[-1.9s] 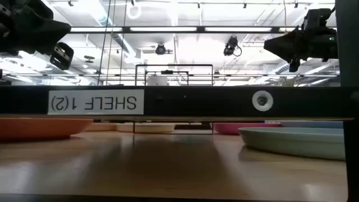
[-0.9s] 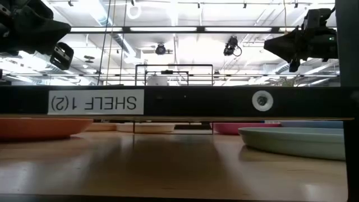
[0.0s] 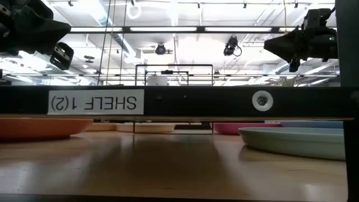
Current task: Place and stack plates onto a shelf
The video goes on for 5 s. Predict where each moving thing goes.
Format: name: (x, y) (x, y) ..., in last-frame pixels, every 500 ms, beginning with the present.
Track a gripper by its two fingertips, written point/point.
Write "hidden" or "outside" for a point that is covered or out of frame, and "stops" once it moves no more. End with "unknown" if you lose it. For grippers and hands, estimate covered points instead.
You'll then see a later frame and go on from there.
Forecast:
blue plate: (320, 127) (320, 127) (320, 127) (320, 127) (320, 127) (320, 127) (320, 127) (312, 125) (256, 79) (176, 83) hidden
pink plate: (245, 128) (245, 128) (245, 128) (245, 128) (245, 128) (245, 128) (245, 128) (233, 128) stops
robot's left gripper: (68, 29)/(67, 28) (67, 19)/(66, 19) outside (63, 8)/(62, 7) (68, 3)/(67, 3) (69, 4)/(69, 3) (69, 2)/(68, 1) (69, 2)/(68, 1) outside (73, 3)/(73, 2) (89, 36)/(89, 36)
robot's right gripper: (264, 42)/(264, 46) (265, 39)/(265, 43) (265, 29)/(265, 33) (249, 80)/(250, 82) (260, 111)/(260, 110) (284, 112)/(287, 111) (298, 132)/(304, 128) (309, 124)/(309, 124) (270, 72)/(270, 73) (205, 88)/(205, 88) (190, 96)/(188, 95)

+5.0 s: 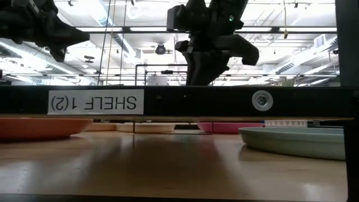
pink plate: (232, 128) (232, 128) (232, 128) (230, 121) (223, 88) (216, 55) hidden hidden hidden hidden hidden
robot's left gripper: (89, 36)/(89, 36) (97, 63)/(98, 61) (101, 61)/(102, 59) (98, 59)/(97, 55) (91, 47)/(88, 40) (90, 24)/(85, 15) (94, 62)/(93, 58) (91, 69)/(91, 65) (94, 92)/(95, 91) (112, 104)/(112, 104) (98, 116)/(99, 117)
robot's right gripper: (190, 96)/(188, 95) (224, 75)/(221, 75) (244, 117)/(243, 113) (242, 130)/(241, 125) (260, 121)/(259, 121) (261, 48)/(261, 48) (192, 56)/(192, 56) (190, 56)/(188, 57) (233, 61)/(229, 61) (245, 66)/(242, 66) (262, 80)/(258, 81)

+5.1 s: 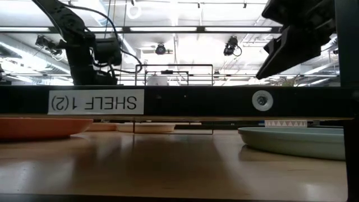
orange plate: (102, 127) (107, 127) hidden (139, 26) (141, 11) (132, 35) (130, 56) (144, 73) stops
red plate: (29, 128) (29, 128) (29, 128) (29, 128) (29, 128) (29, 128) (29, 128) (29, 128) (33, 128) (37, 128) (40, 107)
robot's left gripper: (96, 118)/(97, 120) (89, 127)/(90, 129) (100, 91)/(100, 91) outside outside (54, 37)/(49, 37) (36, 64)/(28, 65) (56, 44)/(18, 43) (33, 110)/(22, 110) (38, 128)/(27, 132) (22, 128)/(21, 128)
robot's right gripper: (261, 76)/(257, 77) (258, 71)/(254, 72) (255, 72)/(252, 73) (256, 73)/(252, 74) (267, 56)/(264, 59) (266, 56)/(263, 58) (265, 55)/(262, 57) (265, 54)/(262, 57) (265, 53)/(261, 56) (264, 53)/(261, 56) (261, 44)/(257, 47)

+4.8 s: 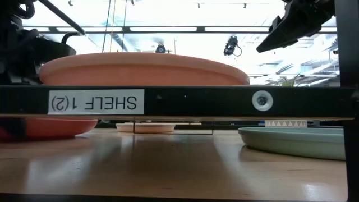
red plate: (39, 128) (42, 76) (117, 33) hidden hidden hidden hidden hidden hidden hidden hidden
robot's left gripper: (25, 137)/(20, 139) (34, 69)/(33, 69) (74, 22)/(72, 22) (127, 68)/(126, 68) (143, 82)/(137, 85) (125, 37)/(114, 35) (125, 50)/(124, 51) (117, 102)/(117, 104) (126, 113)/(123, 117) (123, 126)/(119, 130) (124, 99)/(124, 99)
robot's right gripper: (261, 47)/(258, 50) (261, 44)/(257, 47) (260, 42)/(256, 45) (255, 33)/(251, 37) (255, 33)/(252, 37) (258, 31)/(254, 35) (252, 30)/(248, 33) (242, 25)/(239, 29) (242, 25)/(239, 29) (234, 46)/(231, 49) (237, 32)/(234, 35)

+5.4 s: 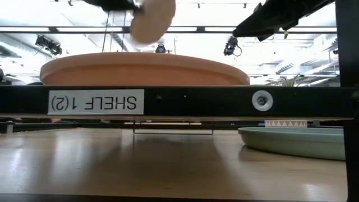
beige plate: (153, 16) (140, 3) (145, 9) (137, 57) (143, 68) (143, 68) (143, 68) (143, 68) (143, 70) stops
dark green plate: hidden hidden hidden hidden hidden hidden hidden (36, 26) (73, 37) (142, 59) (161, 55)
black-framed shelf: (167, 103) (167, 103) (167, 103) (167, 103) (167, 103) (167, 103) (167, 103) (167, 103) (165, 104) (161, 105) (160, 105)
robot's left gripper: (144, 9)/(143, 9) outside outside outside (35, 16)/outside outside outside outside (79, 59)/(80, 59) (110, 87)/(111, 86) (127, 86)/(131, 83)
robot's right gripper: (237, 30)/(234, 34) (255, 7)/(252, 11) (256, 8)/(253, 12) (257, 8)/(253, 12) (258, 11)/(254, 15) (259, 11)/(255, 16) (259, 12)/(255, 16) (259, 12)/(255, 16) (258, 11)/(255, 16) (259, 13)/(255, 17) (261, 13)/(257, 18)

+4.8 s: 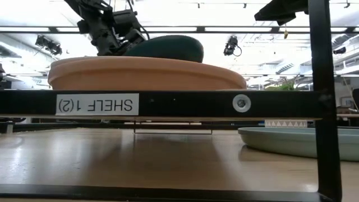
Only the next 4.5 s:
light green plate: (314, 143) (314, 143) (314, 143) (314, 143) (314, 143) (313, 130) (274, 62) (208, 21) (176, 37) (144, 54)
robot's left gripper: (128, 83)/(129, 82) (128, 86)/(134, 80) (121, 65)/(122, 59) (112, 63)/(111, 57) (112, 63)/(111, 57) (110, 61)/(108, 54) (131, 1)/outside outside outside outside
robot's right gripper: (260, 14)/(256, 18) (262, 15)/(258, 19) (282, 67)/(274, 70) (351, 99)/(328, 100) outside outside outside (256, 14)/(254, 14) (241, 29)/(231, 30) (315, 65)/(294, 66)

